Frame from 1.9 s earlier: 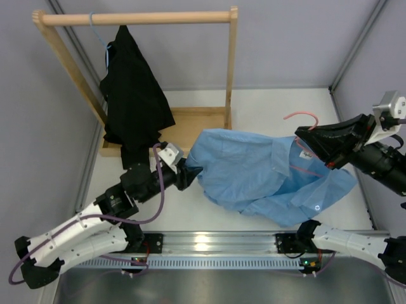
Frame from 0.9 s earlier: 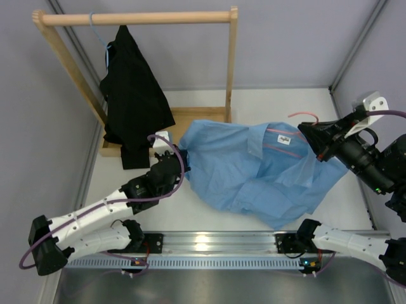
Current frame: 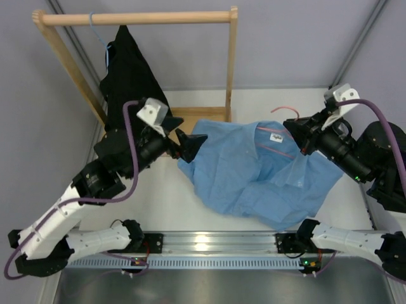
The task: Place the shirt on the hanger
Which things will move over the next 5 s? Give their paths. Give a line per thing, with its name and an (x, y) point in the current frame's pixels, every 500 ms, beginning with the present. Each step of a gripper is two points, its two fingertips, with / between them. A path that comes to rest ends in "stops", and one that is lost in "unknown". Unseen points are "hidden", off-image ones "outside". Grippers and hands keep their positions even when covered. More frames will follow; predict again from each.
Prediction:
light blue shirt: (259, 171) (257, 178) (252, 185) (251, 186) (249, 186) (250, 188) (252, 189) (257, 186) (261, 173) (252, 126) (237, 99)
pink wire hanger: (278, 139) (270, 150) (263, 158) (262, 159) (260, 158) (257, 163) (257, 168) (261, 159) (268, 138) (271, 72) (250, 32)
robot's left gripper: (185, 121)/(207, 136) (242, 139)/(244, 164) (241, 146)/(239, 169) (237, 158)/(237, 158) (233, 157)/(233, 158) (228, 162)/(228, 163) (227, 166)/(227, 167) (229, 152)/(228, 156) (199, 98)/(215, 123) (135, 134)/(161, 142) (140, 161)/(163, 167)
robot's right gripper: (284, 120)/(285, 120) (273, 136)/(273, 136) (265, 144)/(266, 143) (265, 144)/(265, 143) (272, 165)/(282, 147) (301, 184)/(310, 167) (277, 182)/(278, 179) (282, 173)/(283, 173) (289, 164)/(289, 163) (290, 100)/(291, 99) (262, 63)/(263, 62)

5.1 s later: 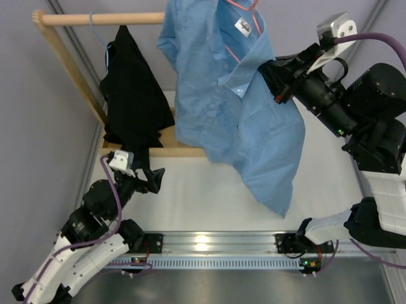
light blue shirt: (232, 95) (216, 121) (217, 130) (214, 128) (210, 128) (209, 130) stops
pink wire hanger: (242, 27) (218, 69) (220, 77) (211, 58) (202, 49) (199, 51) (198, 56) stops
robot's left gripper: (140, 162)/(163, 168) (139, 163)/(161, 170) (140, 164)/(162, 171) (132, 162)/(155, 166) (130, 162)/(153, 164) (130, 162)/(154, 164) (121, 162)/(145, 160) (119, 162)/(144, 160) (114, 162)/(138, 158) (110, 163)/(135, 157) (116, 161)/(141, 157)
robot's right gripper: (256, 60)/(257, 60) (235, 96)/(236, 95) (233, 103)/(233, 102) (217, 93)/(218, 92) (201, 66)/(202, 66) (196, 76)/(197, 76) (195, 80)/(196, 80) (189, 85)/(197, 85) (195, 92)/(223, 90) (251, 120)/(280, 115) (297, 152)/(327, 152)

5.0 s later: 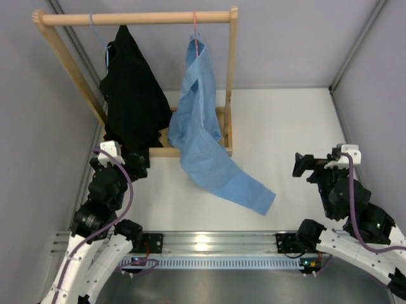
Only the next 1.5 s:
robot's left gripper: (117, 161)/(141, 157) (125, 161)/(149, 161) (126, 161)/(150, 161) unknown

